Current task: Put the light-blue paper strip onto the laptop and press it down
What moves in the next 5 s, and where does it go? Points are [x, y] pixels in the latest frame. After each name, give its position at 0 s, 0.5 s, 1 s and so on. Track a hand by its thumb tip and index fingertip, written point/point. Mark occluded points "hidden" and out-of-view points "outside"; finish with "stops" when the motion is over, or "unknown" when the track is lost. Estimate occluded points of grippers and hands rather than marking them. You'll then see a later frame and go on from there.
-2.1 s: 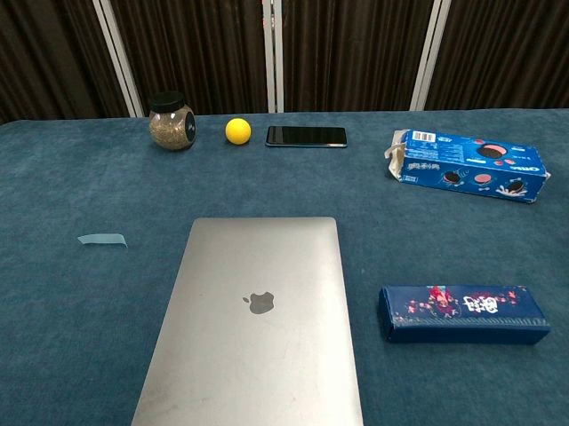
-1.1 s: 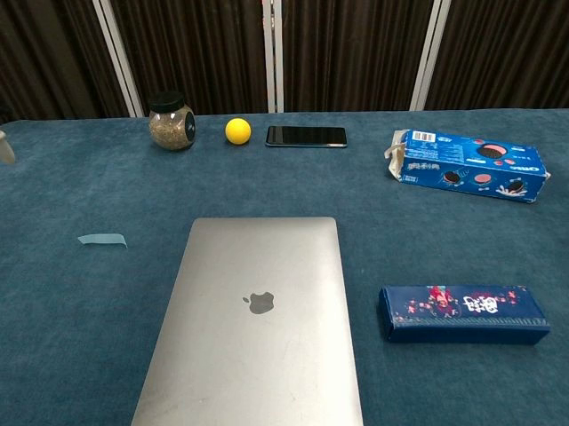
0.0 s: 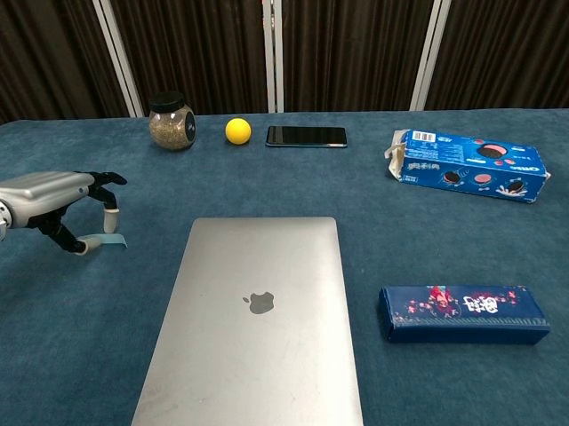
light-blue paper strip: [103, 239] [105, 233] [135, 223] [196, 232] [223, 261] [221, 272] stops
left robot hand: [100, 241]/[110, 232] [104, 232]/[107, 229] [132, 220]/[134, 217] [189, 223]/[193, 222] [214, 250]/[240, 230] [202, 241]/[262, 177] [114, 176]/[162, 78] [4, 132]/[31, 16] outside outside outside
right robot hand: outside outside outside outside outside outside outside outside [480, 156]/[442, 151] [329, 202]/[292, 230] [263, 237]/[239, 265]

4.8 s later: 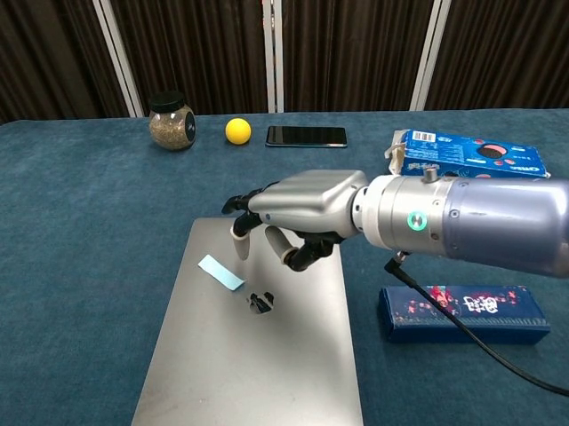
right robot hand: [269, 229]/[244, 258] [253, 250]/[232, 275] [248, 262]/[232, 284] [257, 266]/[241, 287] [263, 264]/[247, 286] [268, 264]/[252, 285] [266, 262]/[250, 284] [265, 266]/[250, 288] [269, 262]/[254, 285] [271, 261]/[256, 284] [276, 264]/[259, 287]

